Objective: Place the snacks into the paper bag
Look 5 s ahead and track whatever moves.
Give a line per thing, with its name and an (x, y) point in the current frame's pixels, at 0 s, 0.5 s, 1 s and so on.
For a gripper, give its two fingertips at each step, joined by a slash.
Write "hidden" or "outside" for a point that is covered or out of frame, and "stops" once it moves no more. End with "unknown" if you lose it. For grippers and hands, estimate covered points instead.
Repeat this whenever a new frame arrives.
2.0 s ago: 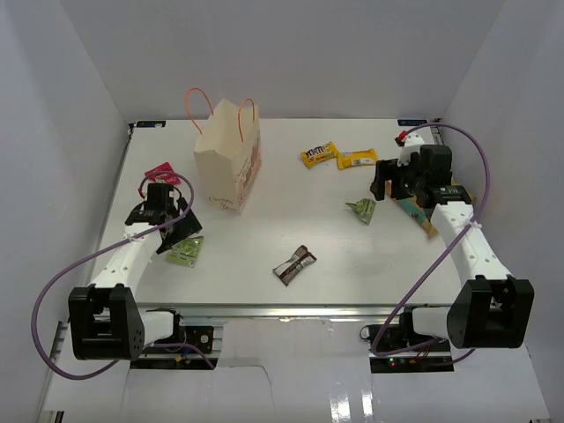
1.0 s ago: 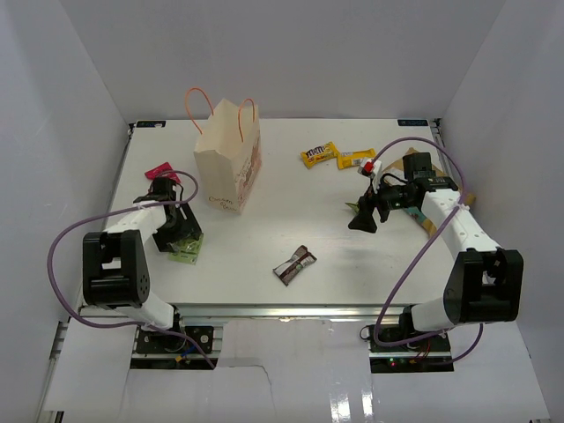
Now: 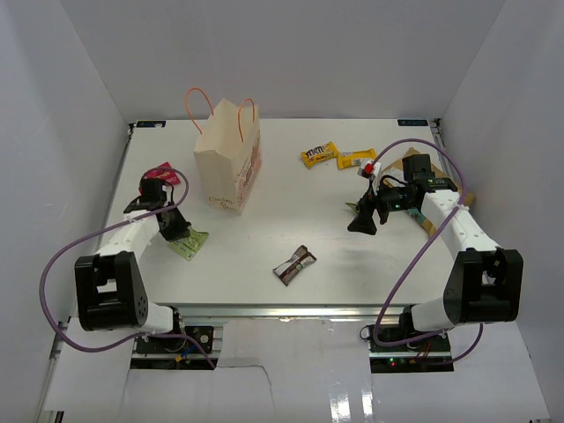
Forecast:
green square snack packet: (188, 243) (189, 243) (187, 242) (180, 213) (189, 130) (218, 119) hidden hidden hidden hidden hidden
small green snack packet: (362, 210) (362, 210) (362, 210) (362, 210) (362, 210) (362, 210) (362, 210) (362, 209) (362, 207) (354, 201) (263, 140)
robot's left gripper: (187, 234)/(187, 234) (184, 238)/(197, 222) (185, 238)/(190, 232) (175, 204)/(179, 200) (186, 119)/(190, 116) (217, 112)/(222, 110) (212, 115)/(232, 107) (182, 165)/(207, 157) (191, 210)/(212, 197) (204, 228)/(223, 215) (216, 250)/(232, 238)
robot's right gripper: (348, 228)/(356, 209) (348, 228)/(356, 209) (348, 228)/(356, 209) (348, 228)/(355, 209) (347, 225)/(355, 206) (347, 224)/(355, 205) (347, 214)/(366, 200) (349, 209)/(369, 196) (353, 218)/(364, 207) (350, 204)/(353, 199) (252, 147)/(252, 137)

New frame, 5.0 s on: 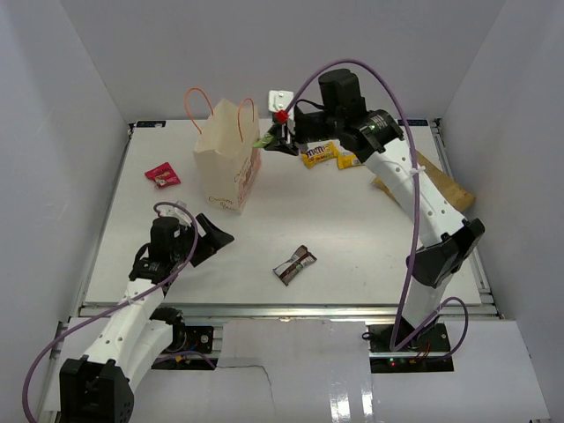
small green snack packet: (267, 141) (218, 129) hidden hidden hidden hidden hidden hidden hidden hidden hidden
brown chocolate bar: (294, 265) (294, 265) (294, 265) (294, 265) (294, 265) (294, 267) (284, 195) (202, 78) hidden hidden hidden
robot's left gripper: (215, 249)/(232, 237) (218, 249)/(233, 238) (217, 249)/(234, 239) (262, 253)/(283, 254) (291, 251)/(311, 259) (292, 263)/(299, 267) (291, 209)/(296, 211) (199, 75)/(204, 74) (208, 105)/(230, 101) (184, 126)/(212, 120) (188, 218)/(211, 205)
robot's right gripper: (265, 147)/(265, 137) (209, 138)/(211, 129) (202, 130)/(215, 106) (289, 159)/(297, 133) (350, 220)/(362, 208) (349, 219)/(361, 206) (349, 217)/(361, 205) (348, 217)/(360, 204) (348, 206)/(360, 194) (341, 148)/(362, 141) (352, 159)/(358, 137)

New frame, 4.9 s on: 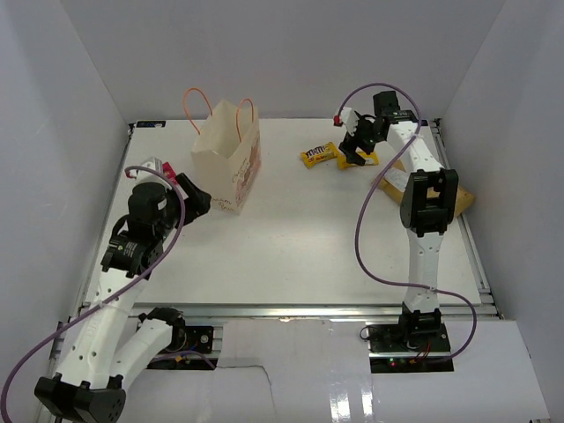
yellow snack bar: (357, 159) (358, 160) (353, 177) (321, 159) (256, 107) (203, 92) (209, 112) hidden hidden hidden hidden
robot's left gripper: (184, 206)/(208, 195) (201, 218)/(222, 204) (229, 215)/(244, 202) (258, 215)/(273, 204) (240, 225)/(256, 218) (228, 234)/(245, 225) (221, 229)/(240, 218) (204, 205)/(226, 190) (142, 181)/(158, 158) (152, 199)/(162, 180) (150, 190)/(159, 174)
robot's right gripper: (348, 162)/(356, 140) (351, 170)/(356, 150) (349, 177)/(351, 171) (326, 176)/(327, 172) (243, 103)/(244, 96) (199, 82)/(205, 72) (202, 97)/(216, 78) (227, 89)/(245, 64) (304, 131)/(319, 112) (327, 201)/(338, 186) (330, 202)/(341, 186)

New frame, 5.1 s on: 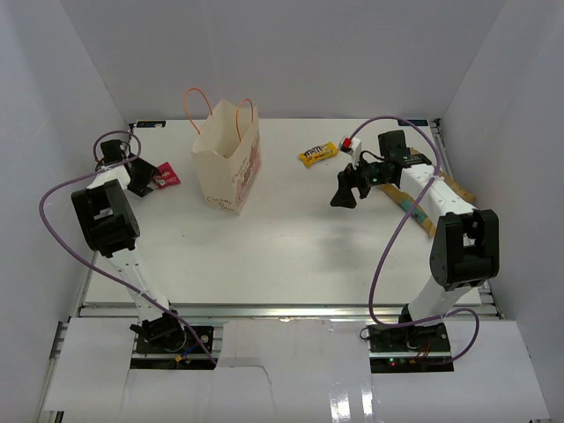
red snack packet: (162, 175) (164, 179) (150, 150) (194, 102) (218, 103) hidden hidden hidden hidden hidden hidden
yellow M&M's packet: (318, 154) (318, 154) (318, 154) (318, 154) (318, 154) (318, 154) (318, 154) (318, 154) (316, 153) (330, 163) (315, 206)
robot's left gripper: (151, 189)/(159, 175) (157, 184)/(158, 183) (144, 156)/(145, 155) (174, 97)/(174, 96) (207, 104)/(208, 104) (207, 115)/(228, 108) (171, 166)/(196, 155) (185, 199)/(206, 184) (201, 199)/(218, 185) (225, 210)/(239, 197) (258, 217)/(272, 209)
robot's right gripper: (331, 203)/(341, 187) (334, 202)/(343, 185) (333, 202)/(342, 186) (333, 202)/(341, 186) (333, 202)/(341, 186) (328, 157)/(345, 154) (317, 149)/(335, 157) (316, 152)/(329, 162) (320, 152)/(324, 156) (333, 161)/(335, 162) (320, 198)/(321, 196)

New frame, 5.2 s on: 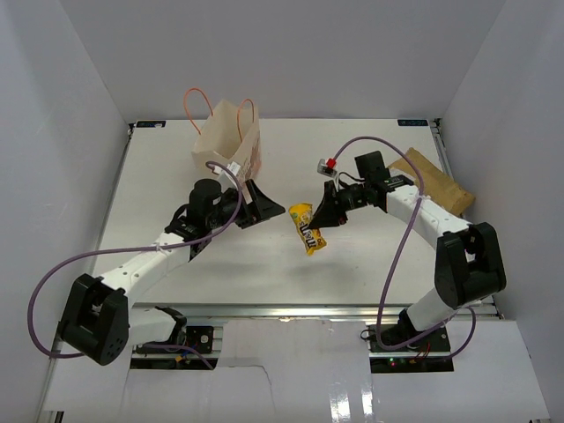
yellow M&M's packet: (307, 228) (299, 233) (290, 231) (257, 174) (215, 101) hidden hidden hidden hidden hidden hidden
large brown snack pouch: (423, 190) (423, 190) (423, 190) (423, 190) (423, 190) (423, 190) (423, 190) (423, 190) (421, 195) (403, 207) (362, 219)
robot's left gripper: (270, 216)/(284, 209) (285, 220)/(295, 217) (288, 218)/(291, 217) (259, 176)/(263, 176) (188, 67)/(194, 66) (204, 95)/(219, 92) (191, 105)/(220, 102) (204, 182)/(226, 176) (226, 199)/(241, 190) (276, 212)/(292, 201) (307, 202)/(322, 190)
robot's right gripper: (309, 225)/(309, 223) (297, 230)/(297, 228) (294, 232)/(293, 227) (316, 212)/(319, 194) (332, 207)/(337, 189) (345, 200)/(355, 184) (373, 184)/(392, 168) (386, 182)/(403, 164) (390, 184)/(396, 177) (379, 194)/(379, 193) (340, 218)/(340, 217)

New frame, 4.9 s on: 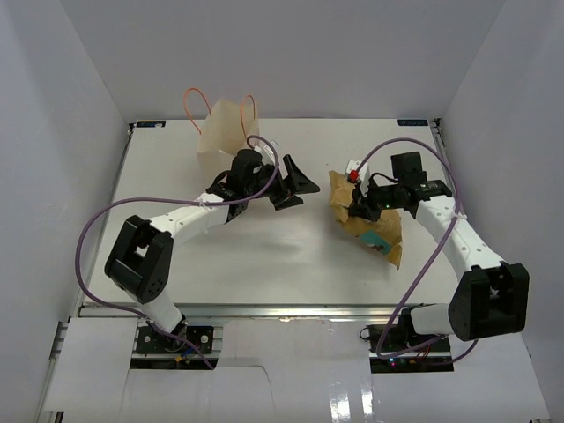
large brown snack pouch: (368, 217) (352, 223) (343, 222) (327, 185) (302, 85) (222, 41) (195, 62) (210, 104) (217, 119) (226, 129) (232, 129)
robot's left gripper: (303, 201)/(318, 189) (313, 211)/(328, 199) (321, 209)/(323, 208) (313, 186)/(316, 186) (286, 78)/(289, 79) (210, 40)/(214, 40) (181, 63)/(185, 63) (198, 108)/(202, 108) (207, 115)/(211, 115) (201, 109)/(227, 107) (178, 144)/(212, 143)
robot's right gripper: (347, 212)/(347, 211) (330, 221)/(330, 220) (325, 229)/(327, 219) (360, 180)/(370, 160) (369, 185)/(380, 169) (367, 193)/(378, 178) (366, 196)/(377, 181) (366, 198)/(376, 184) (365, 202)/(376, 188) (364, 202)/(375, 189) (365, 204)/(382, 188)

